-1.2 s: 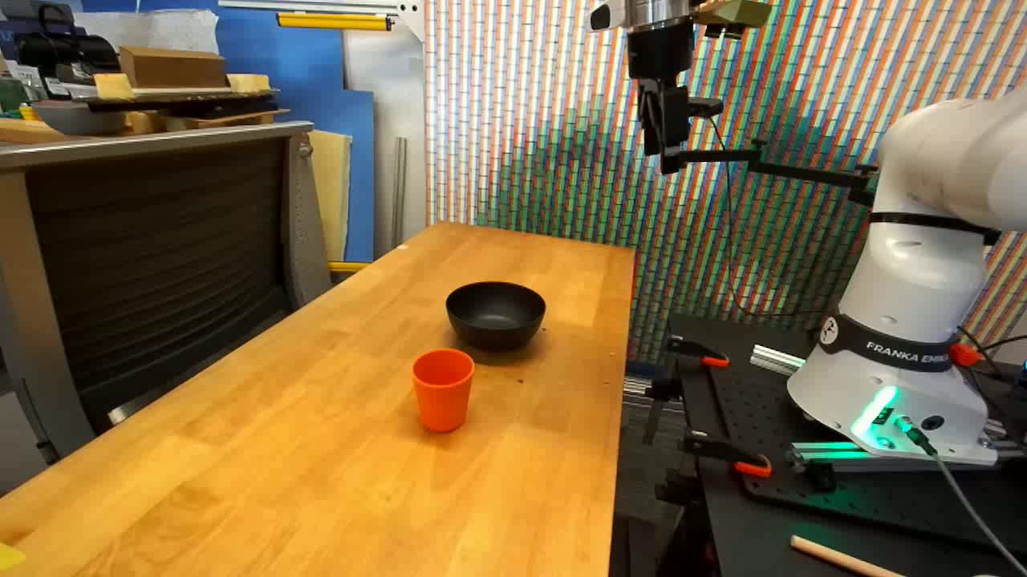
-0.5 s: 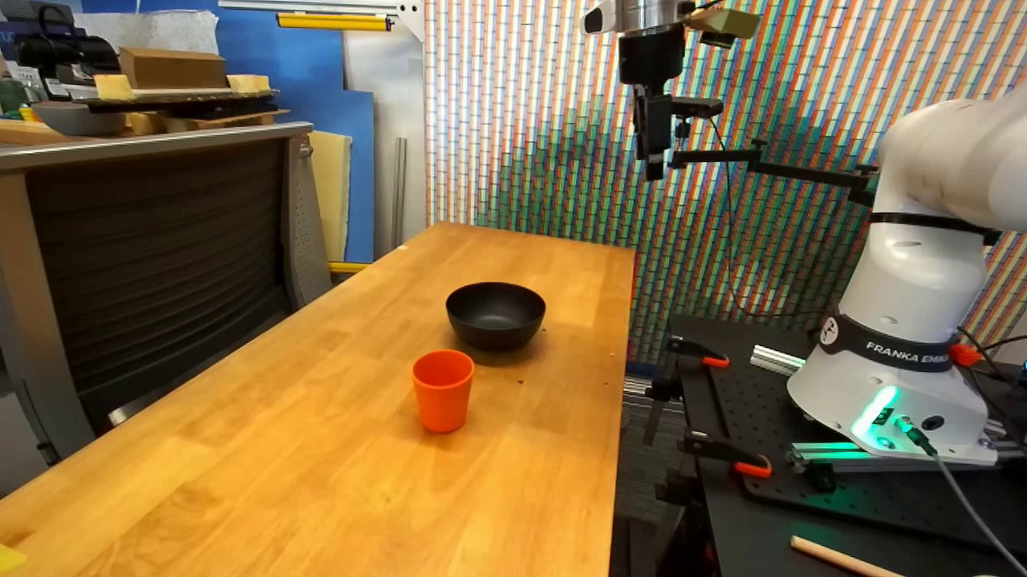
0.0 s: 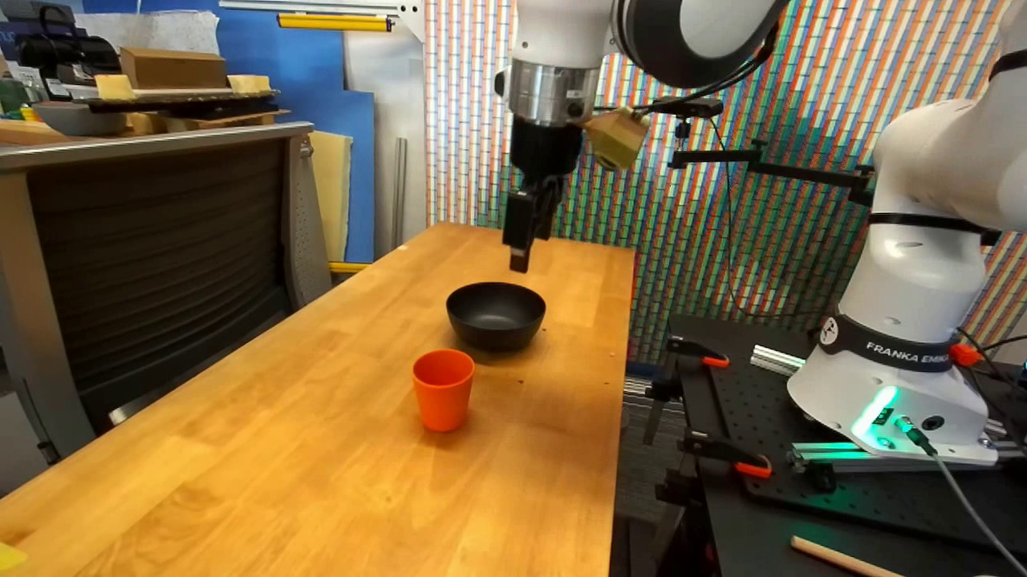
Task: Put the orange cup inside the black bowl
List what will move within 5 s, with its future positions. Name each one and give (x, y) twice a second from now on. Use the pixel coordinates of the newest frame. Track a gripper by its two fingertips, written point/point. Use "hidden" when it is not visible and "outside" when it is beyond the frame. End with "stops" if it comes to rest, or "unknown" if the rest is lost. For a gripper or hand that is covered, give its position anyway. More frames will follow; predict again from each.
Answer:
orange cup: (443, 389) (443, 389) (444, 387) (452, 387) (491, 398) (527, 408) (521, 411) (497, 376) (473, 294) (489, 231) (498, 266)
gripper: (542, 236)/(522, 266) (483, 295)/(448, 330) (465, 341)/(421, 375) (469, 359)/(416, 386) (513, 377)/(460, 402) (533, 391)/(501, 407) (522, 392)/(519, 393) (503, 358)/(500, 359) (473, 268)/(469, 269) (499, 189)/(496, 189) (512, 234)/(509, 234)

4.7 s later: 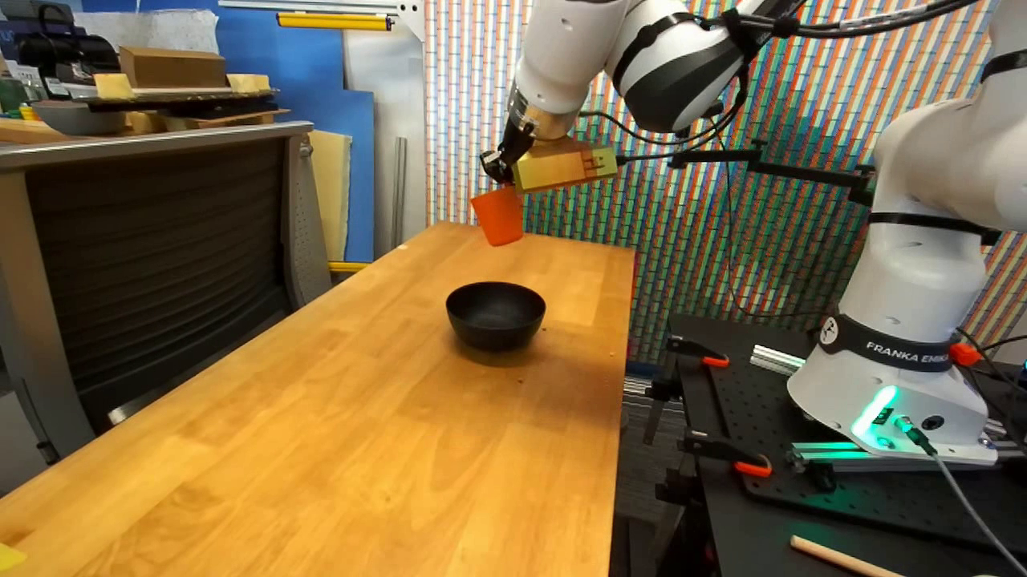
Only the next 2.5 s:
orange cup: (499, 215) (497, 288) (488, 308) (494, 309) (500, 310) (504, 311)
gripper: (510, 189)/(507, 189) (511, 264)/(508, 265) (505, 285)/(500, 286) (518, 266)/(484, 272) (527, 222)/(476, 233) (530, 239)/(488, 255)

